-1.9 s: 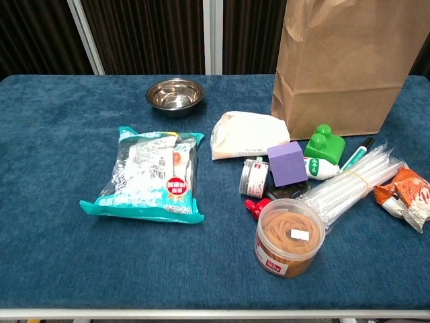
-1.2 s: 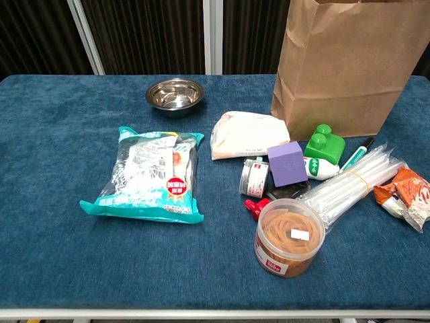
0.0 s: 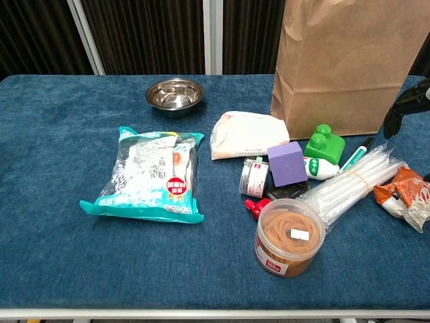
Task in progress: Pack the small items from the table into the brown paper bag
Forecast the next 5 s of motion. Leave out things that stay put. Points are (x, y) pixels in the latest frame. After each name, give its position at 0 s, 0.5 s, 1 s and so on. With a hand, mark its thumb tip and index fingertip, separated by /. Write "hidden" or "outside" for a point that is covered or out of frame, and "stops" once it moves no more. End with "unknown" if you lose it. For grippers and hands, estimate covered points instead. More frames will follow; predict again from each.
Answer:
clear plastic pack of straws: (351, 187) (351, 187) (351, 187) (351, 182) (345, 140) hidden hidden hidden hidden hidden hidden
silver and black robot hand: (424, 179)/(387, 137) (384, 205)/(346, 164) (363, 212)/(329, 175) (355, 201)/(333, 172) (348, 155)/(335, 119) outside outside outside outside outside outside

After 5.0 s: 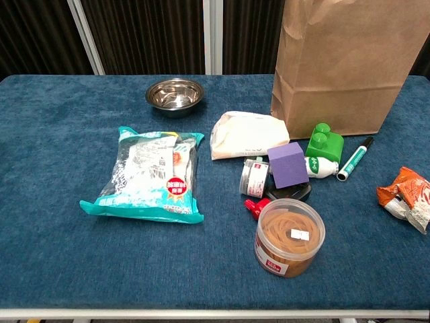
silver and black robot hand: outside (323, 192)/(236, 131) (362, 204)/(275, 143) (343, 245)/(254, 190) (333, 265)/(254, 220) (322, 250)/(255, 209) outside outside outside outside outside

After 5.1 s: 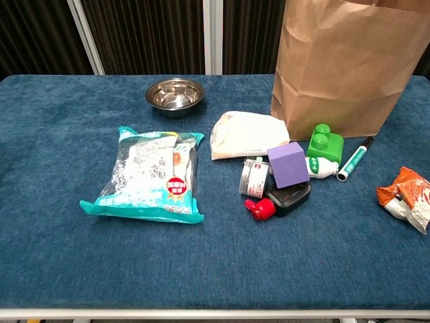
orange and white snack packet: (409, 198) (409, 198) (409, 198) (409, 198) (409, 198) (410, 200) (413, 162) hidden hidden hidden hidden
silver and black robot hand: outside outside outside (429, 202)/(427, 154) (429, 215)/(408, 167) (429, 218)/(403, 180) (429, 173)/(408, 140) outside outside outside outside

